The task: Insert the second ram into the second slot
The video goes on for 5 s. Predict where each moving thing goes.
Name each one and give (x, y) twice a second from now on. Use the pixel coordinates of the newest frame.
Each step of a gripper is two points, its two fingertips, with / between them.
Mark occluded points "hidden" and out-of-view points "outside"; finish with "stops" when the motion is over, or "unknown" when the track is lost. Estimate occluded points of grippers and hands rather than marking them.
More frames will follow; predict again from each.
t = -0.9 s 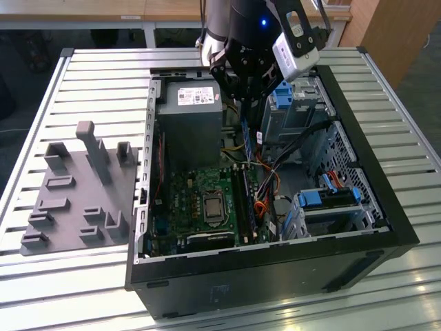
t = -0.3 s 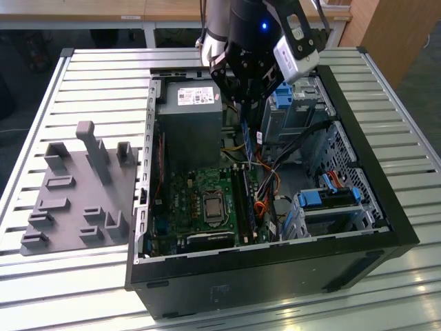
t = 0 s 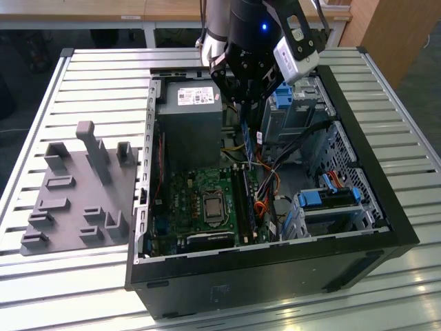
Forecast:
blue RAM stick: (247, 142) (247, 143) (247, 144) (247, 145) (246, 146) (246, 148) (246, 149) stops
black robot gripper: (242, 124)/(248, 124) (242, 125)/(248, 125) (242, 126)/(248, 126) (242, 127)/(248, 127) (242, 129)/(248, 129) (241, 130)/(248, 130) (241, 132)/(247, 132) stops

